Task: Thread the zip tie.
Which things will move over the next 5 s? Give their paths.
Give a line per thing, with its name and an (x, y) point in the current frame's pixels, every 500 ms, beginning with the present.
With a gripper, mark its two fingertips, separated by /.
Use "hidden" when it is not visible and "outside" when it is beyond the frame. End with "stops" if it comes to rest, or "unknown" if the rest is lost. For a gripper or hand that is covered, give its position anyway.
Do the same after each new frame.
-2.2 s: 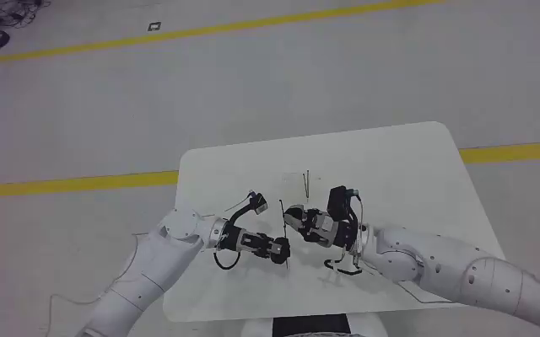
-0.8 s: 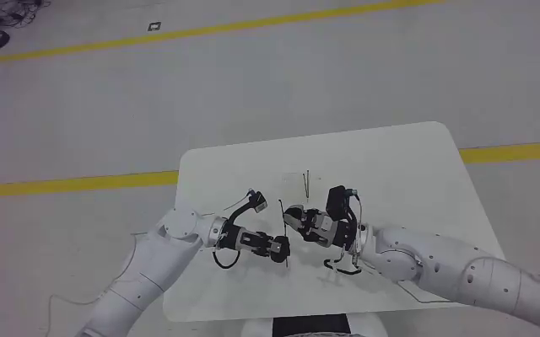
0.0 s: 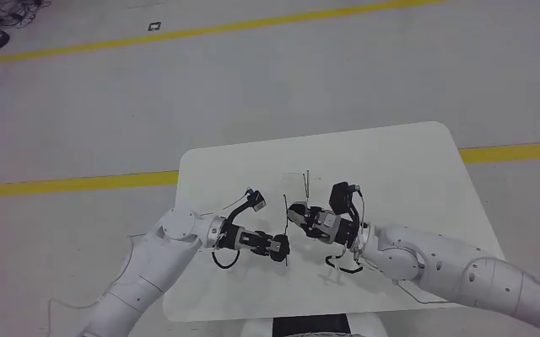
right gripper: (288, 209)/(287, 211) (285, 211)/(284, 213) (285, 211)/(284, 214) (292, 206)/(285, 219) (300, 201)/(286, 224) (308, 196)/(288, 228) (318, 193)/(296, 229) (327, 192)/(305, 235) (327, 193)/(309, 241) (319, 190)/(302, 240) (310, 191)/(295, 234)

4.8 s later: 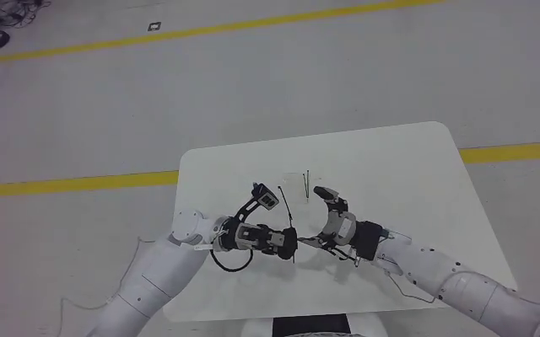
right gripper: (314, 189)/(297, 239) (304, 194)/(292, 227) (297, 198)/(292, 227) (295, 200)/(290, 225) (293, 202)/(288, 222) (290, 205)/(286, 220) (287, 206)/(283, 220) (286, 207)/(283, 219) (287, 207)/(284, 217) stops

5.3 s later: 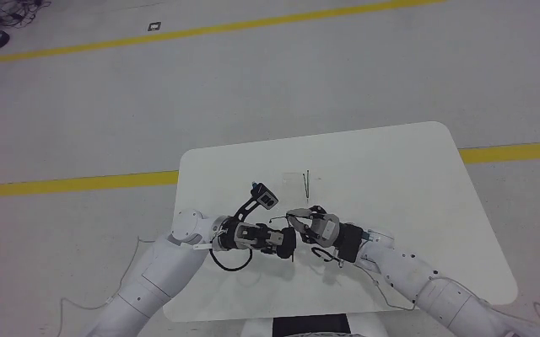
black zip tie: (287, 217) (289, 217) (294, 218) (299, 216) (303, 214) (305, 214) (294, 222) (294, 222) (294, 223) (296, 223) (299, 223)
right gripper: (286, 213)/(286, 216) (290, 213)/(290, 216) (296, 214)/(296, 217) (300, 212)/(300, 214) (304, 210)/(304, 212) (306, 210)/(306, 212) (303, 211)/(303, 213) (303, 209)/(296, 228) (297, 209)/(295, 233) (294, 215)/(291, 225) (293, 220)/(293, 222)

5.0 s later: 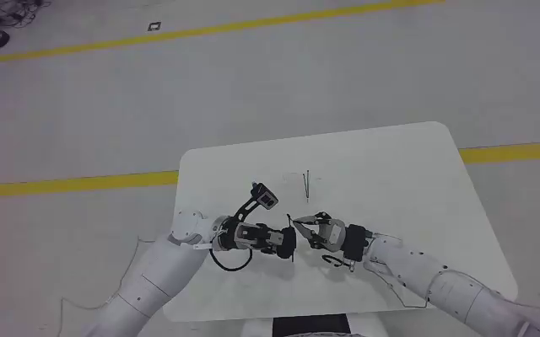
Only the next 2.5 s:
black zip tie: (299, 223) (302, 225) (301, 226) (294, 227) (299, 232) (306, 241)
black zip tie: (291, 238) (292, 239) (292, 240) (292, 238) (293, 242) (298, 252)
left gripper: (294, 243)/(292, 243) (294, 243)/(292, 243) (294, 243)/(292, 243) (294, 243)/(292, 243) (295, 249)/(293, 249) (300, 259)/(298, 259)
right gripper: (293, 220)/(293, 222) (292, 221)/(292, 223) (297, 219)/(295, 225) (318, 202)/(305, 227) (332, 195)/(309, 235) (332, 195)/(309, 234)

